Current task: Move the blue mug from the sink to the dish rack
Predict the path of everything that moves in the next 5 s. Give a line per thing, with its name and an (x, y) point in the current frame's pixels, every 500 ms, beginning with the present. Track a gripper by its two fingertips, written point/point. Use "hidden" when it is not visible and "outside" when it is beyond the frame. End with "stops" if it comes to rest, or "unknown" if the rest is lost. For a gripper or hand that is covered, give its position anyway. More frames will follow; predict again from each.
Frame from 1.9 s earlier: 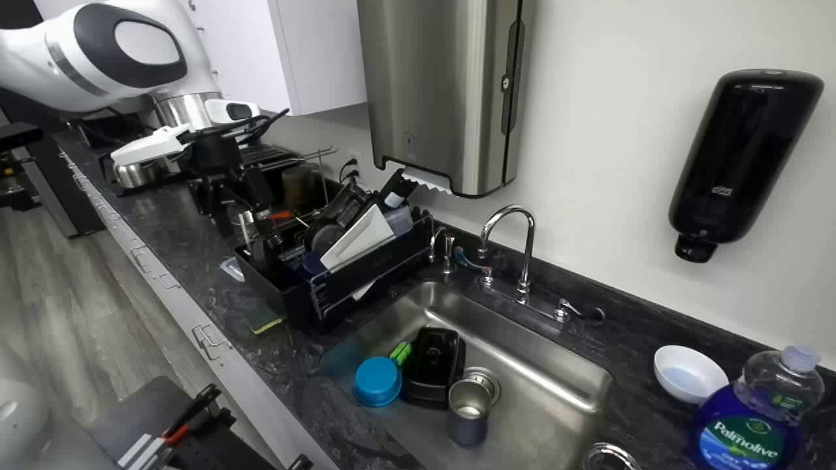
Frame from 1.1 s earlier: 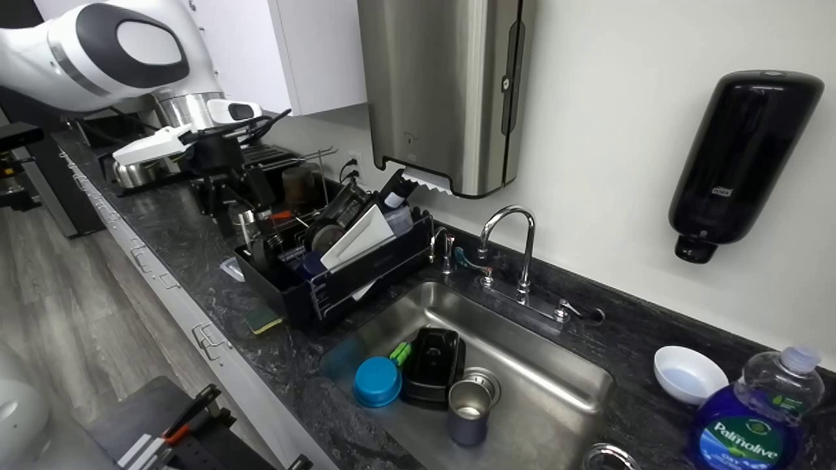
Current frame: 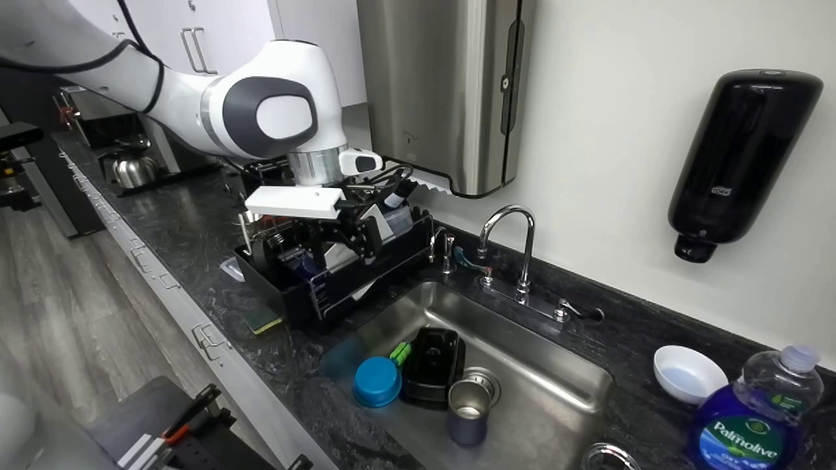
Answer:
gripper: (369, 272)/(326, 268) (396, 305)/(347, 306) (413, 329)/(362, 332) (413, 328)/(362, 331) (417, 328)/(366, 334) (448, 355)/(402, 364) (462, 370)/(420, 381) (462, 389)/(422, 399) (459, 398)/(421, 408) (466, 398)/(429, 411) (469, 400)/(433, 414)

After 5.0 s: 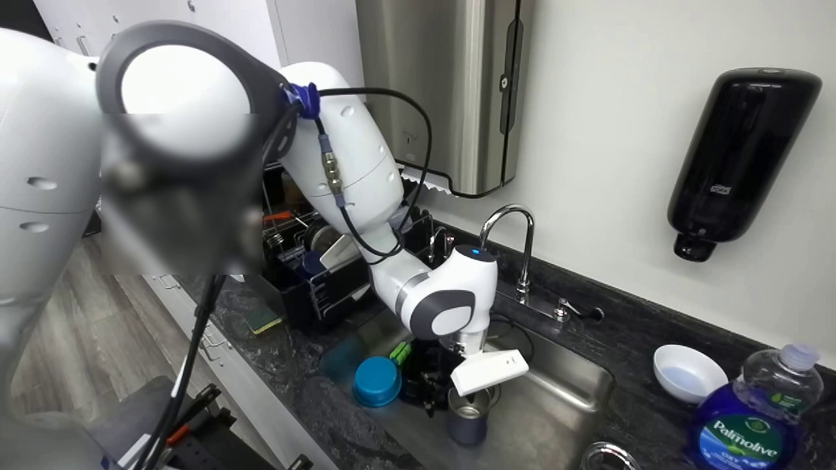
dark blue mug with steel interior: (468, 413) (468, 413) (468, 413) (467, 410) (463, 404) (456, 394) (448, 380) (443, 360) hidden (401, 339) (387, 327)
gripper: (469, 400)/(433, 414) (466, 402)/(431, 417) (461, 406)/(434, 418) (454, 412)/(444, 416) (450, 405)/(447, 406) (438, 400)/(435, 401) (434, 376)/(431, 377) (442, 357)/(439, 358) (413, 374)/(410, 376) (393, 363)/(390, 365) (372, 338)/(370, 340)

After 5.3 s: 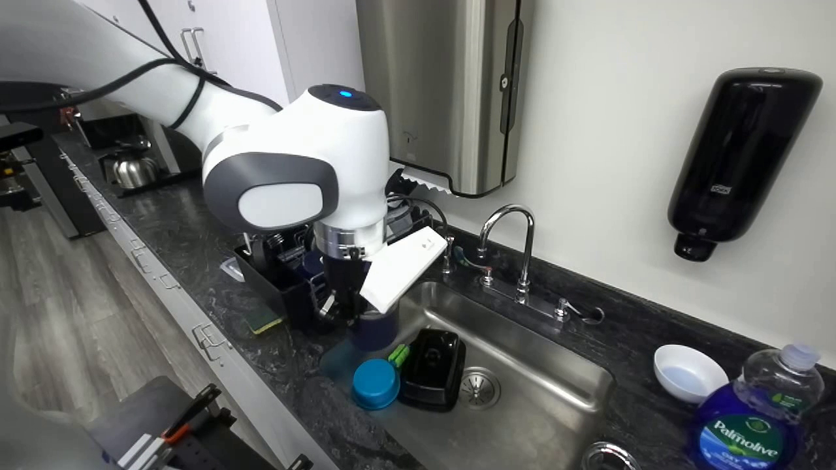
dark blue mug with steel interior: (374, 315) (341, 300) (318, 289) (317, 286) (299, 275) (254, 238) (226, 211) (235, 206) (243, 201) (246, 196) (249, 192)
gripper: (359, 325)/(357, 328) (330, 304)/(327, 307) (305, 292)/(302, 294) (305, 292)/(302, 294) (288, 278)/(285, 280) (244, 238)/(241, 240) (207, 216)/(204, 218) (205, 203)/(202, 204) (235, 200)/(233, 201) (236, 201)/(233, 202) (245, 192)/(242, 192)

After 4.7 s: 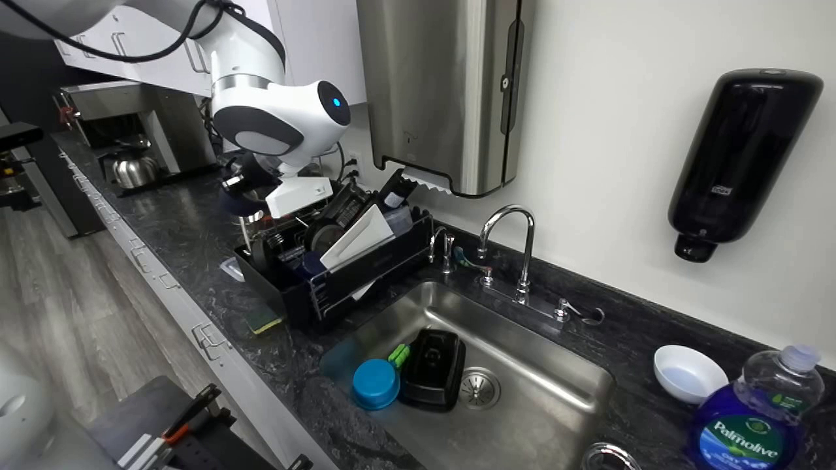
dark blue mug with steel interior: (244, 193) (253, 191) (255, 198) (253, 196) (252, 195) (253, 199) (254, 199) (260, 197) (266, 198) stops
gripper: (238, 196)/(235, 197) (249, 193)/(247, 194) (250, 199)/(247, 199) (249, 192)/(247, 192) (250, 192)/(247, 192) (251, 196)/(248, 197) (250, 197)/(248, 197) (259, 190)/(257, 190) (264, 196)/(261, 196) (265, 196)/(262, 197) (268, 196)/(251, 198)

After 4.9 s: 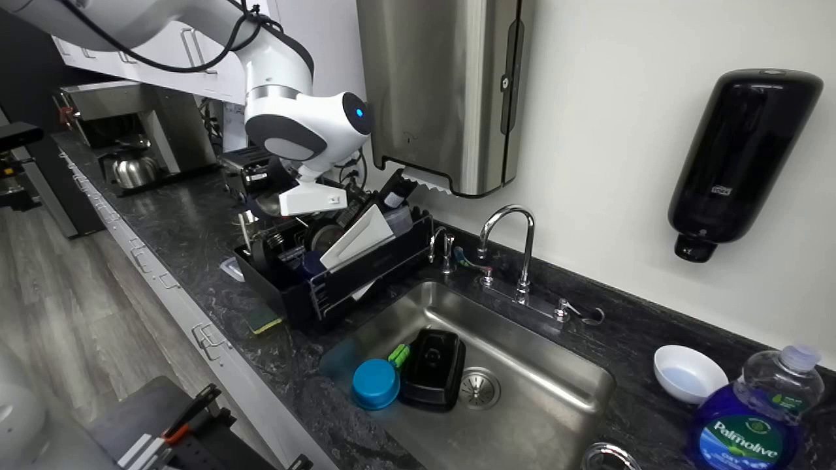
gripper: (266, 197)/(255, 198) (278, 197)/(246, 200) (291, 187)/(251, 193) (288, 153)/(238, 164) (335, 177)/(282, 184) (369, 217)/(319, 220) (395, 252)/(349, 250) (411, 277)/(366, 274) (429, 311)/(384, 308) (429, 309)/(384, 306) (434, 303)/(389, 300)

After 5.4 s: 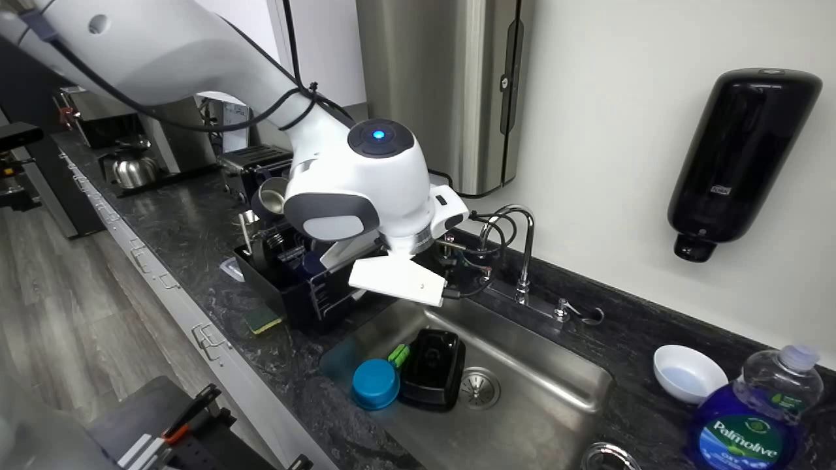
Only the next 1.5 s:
gripper: (450, 289)/(407, 281) (453, 290)/(414, 276) (414, 321)/(374, 305) (406, 315)/(364, 300)

